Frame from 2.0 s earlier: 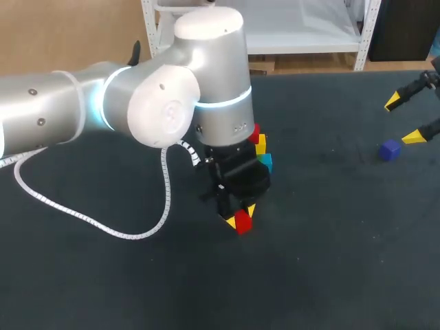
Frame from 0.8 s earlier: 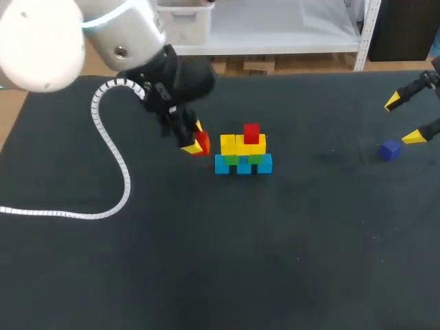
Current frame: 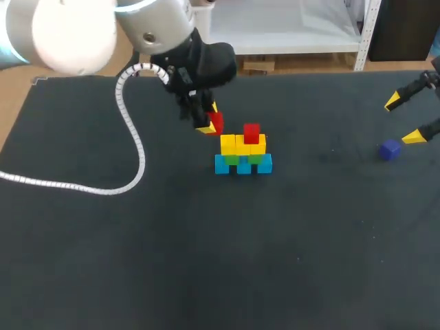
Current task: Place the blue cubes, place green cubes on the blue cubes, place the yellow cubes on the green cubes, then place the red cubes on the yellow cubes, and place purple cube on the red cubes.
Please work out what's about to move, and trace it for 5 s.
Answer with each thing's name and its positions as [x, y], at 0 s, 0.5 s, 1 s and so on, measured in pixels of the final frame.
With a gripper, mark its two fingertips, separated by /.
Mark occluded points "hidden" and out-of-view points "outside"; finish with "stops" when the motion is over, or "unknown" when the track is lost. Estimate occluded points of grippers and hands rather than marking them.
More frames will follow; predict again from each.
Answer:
red cube: [214, 124] [222, 123] [228, 126] [231, 128] [235, 130] stops
robot's left gripper: [212, 116]/[210, 128] [221, 117]/[219, 128] [226, 120]/[224, 130] [231, 122]/[229, 132] [234, 125]/[232, 135] stops

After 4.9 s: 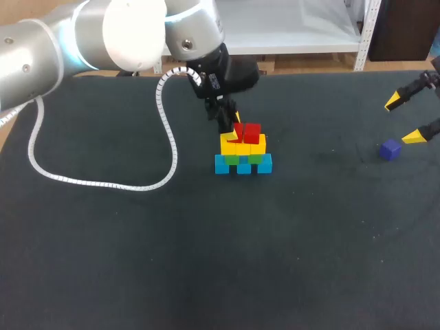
purple cube: [390, 150] [390, 150] [390, 150] [390, 150] [390, 150] [390, 150] [390, 150] [389, 149] [388, 148] [382, 132] [376, 115]
robot's left gripper: [236, 125]/[234, 137] [237, 106]/[232, 133] [184, 92]/[173, 121] [118, 91]/[102, 121] [102, 92]/[83, 124] stops
robot's right gripper: [403, 140]/[387, 109] [403, 140]/[387, 109] [403, 140]/[387, 109] [403, 140]/[387, 109] [403, 140]/[387, 109] [409, 143]/[383, 114] [403, 152]/[373, 126] [404, 156]/[376, 130] [395, 152]/[383, 142] [388, 133]/[381, 123] [380, 117]/[378, 107]

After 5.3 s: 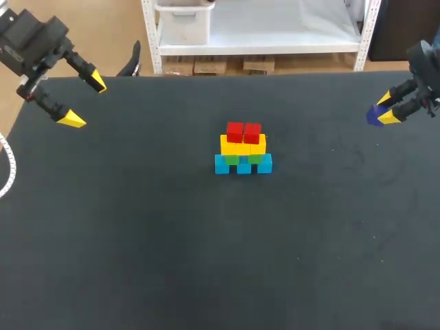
purple cube: [377, 115] [328, 104] [298, 107] [273, 113] [248, 119] [246, 121] [245, 122] stops
robot's right gripper: [381, 119]/[380, 109] [331, 108]/[330, 96] [285, 104]/[285, 93] [256, 112]/[258, 102] [250, 122]/[252, 112] [249, 125]/[250, 115] [248, 125]/[250, 115] [248, 126]/[249, 115] [247, 126]/[248, 116] stops

